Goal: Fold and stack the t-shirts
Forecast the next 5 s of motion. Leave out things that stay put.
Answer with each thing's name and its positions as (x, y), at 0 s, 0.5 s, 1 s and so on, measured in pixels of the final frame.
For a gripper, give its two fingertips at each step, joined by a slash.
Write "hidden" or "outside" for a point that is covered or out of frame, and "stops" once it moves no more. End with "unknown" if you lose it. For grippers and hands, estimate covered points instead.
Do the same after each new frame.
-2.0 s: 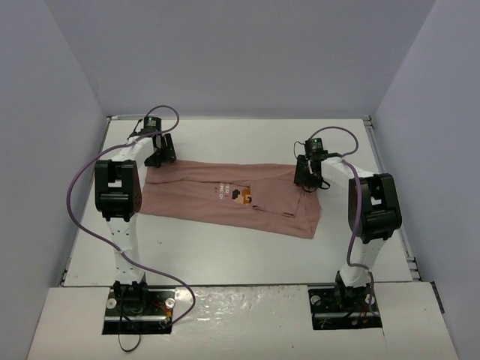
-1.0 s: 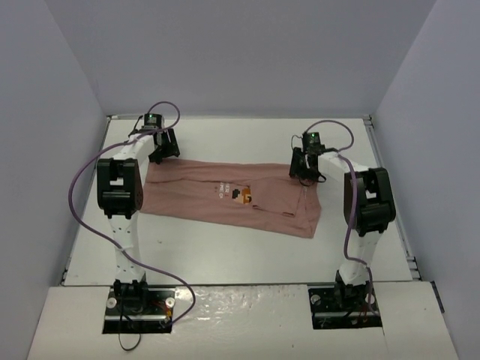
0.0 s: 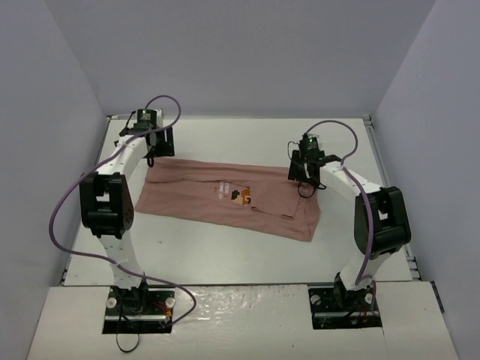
dusty pink t-shirt: (233, 197) (233, 195) (225, 190) (223, 190) (223, 189) (225, 188) (232, 188) (238, 188) (243, 187) (248, 184) (248, 184)
robot's left gripper: (153, 158)/(171, 157) (156, 184)/(172, 184) (169, 219)/(187, 216) (171, 184)/(192, 186) (175, 198)/(194, 202) (199, 212)/(218, 213) (213, 209)/(234, 209) (188, 229)/(209, 228) (188, 231)/(208, 229) (195, 237)/(215, 234) (204, 245)/(221, 241)
robot's right gripper: (292, 178)/(304, 180) (288, 194)/(299, 196) (268, 150)/(278, 149) (271, 142)/(287, 143) (273, 173)/(287, 175) (258, 151)/(271, 151) (264, 144)/(279, 142) (262, 202)/(277, 200) (269, 199)/(283, 198) (277, 179)/(292, 179) (286, 223)/(300, 225)

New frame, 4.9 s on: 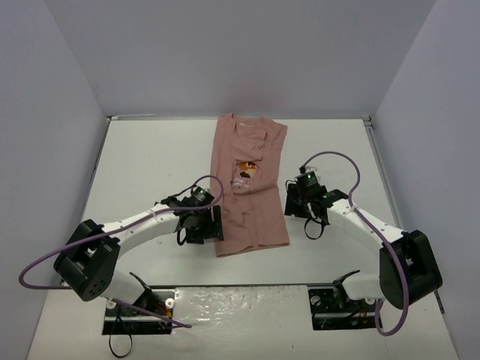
dusty pink t-shirt: (248, 184) (248, 184) (248, 184) (245, 192) (241, 199) (241, 185) (241, 177) stops
robot's left gripper: (203, 241)/(222, 237) (211, 247)/(227, 244) (224, 248)/(227, 248) (211, 260)/(213, 260) (203, 271)/(205, 271) (199, 233)/(202, 232) (202, 191)/(205, 191) (207, 184)/(209, 184) (198, 168)/(212, 168) (189, 179)/(202, 178) (210, 199)/(218, 198)
robot's right gripper: (286, 211)/(300, 213) (279, 233)/(293, 236) (281, 239)/(286, 240) (280, 249)/(283, 249) (275, 257)/(277, 257) (274, 220)/(276, 220) (273, 186)/(276, 186) (274, 185)/(276, 184) (274, 176)/(283, 175) (260, 170)/(269, 167) (242, 201)/(249, 197)

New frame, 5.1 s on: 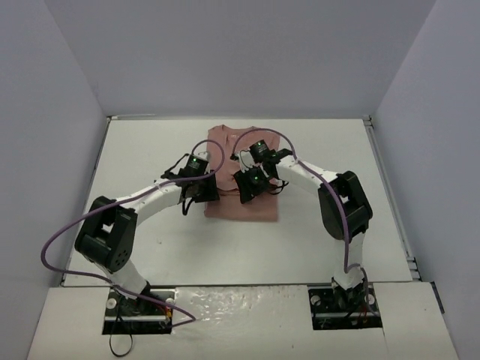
robot's left gripper: (211, 199)/(218, 198) (215, 202)/(219, 201) (215, 201)/(220, 200) (217, 182)/(222, 182) (202, 160)/(206, 159) (218, 178)/(225, 179) (221, 194)/(228, 195) (223, 183)/(230, 184) (209, 161)/(216, 159) (209, 177)/(217, 176) (200, 210)/(207, 208)
robot's right gripper: (242, 202)/(248, 198) (240, 193)/(246, 189) (252, 146)/(259, 142) (266, 171)/(274, 168) (272, 181)/(281, 180) (274, 189)/(283, 187) (276, 194)/(286, 192) (276, 194)/(285, 192) (276, 194)/(285, 192) (261, 194)/(270, 192) (266, 207)/(275, 206)

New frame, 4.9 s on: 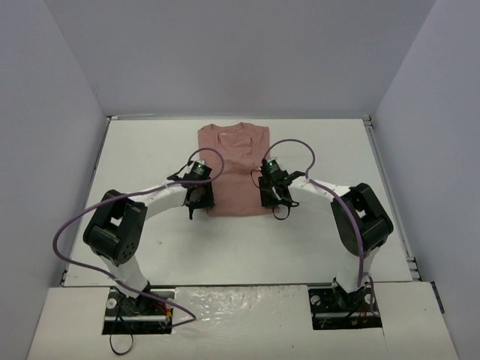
dusty pink t-shirt: (238, 170) (234, 178) (233, 181) (228, 185) (223, 187) (218, 185) (217, 182) (223, 179) stops
robot's left gripper: (202, 206)/(210, 205) (188, 215)/(204, 211) (189, 224)/(206, 220) (199, 222)/(202, 222) (188, 241)/(191, 240) (174, 192)/(177, 190) (179, 174)/(182, 173) (175, 149)/(182, 147) (186, 137)/(194, 135) (204, 167)/(210, 165) (192, 146)/(198, 143)
robot's right gripper: (265, 204)/(274, 202) (264, 201)/(278, 200) (262, 217)/(276, 217) (261, 222)/(265, 222) (264, 239)/(267, 238) (250, 174)/(252, 173) (247, 169)/(249, 168) (254, 156)/(262, 155) (247, 143)/(256, 141) (241, 159)/(247, 159) (253, 156)/(259, 156)

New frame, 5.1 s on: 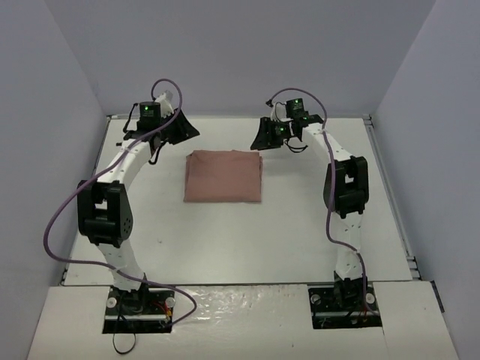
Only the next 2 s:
robot's left gripper: (193, 137)/(199, 134) (196, 186)/(201, 182) (176, 162)/(186, 159) (72, 139)/(114, 131) (60, 174)/(105, 166)
robot's right gripper: (250, 150)/(256, 150) (246, 187)/(251, 187) (260, 158)/(268, 157) (326, 122)/(363, 122) (354, 136)/(395, 139)

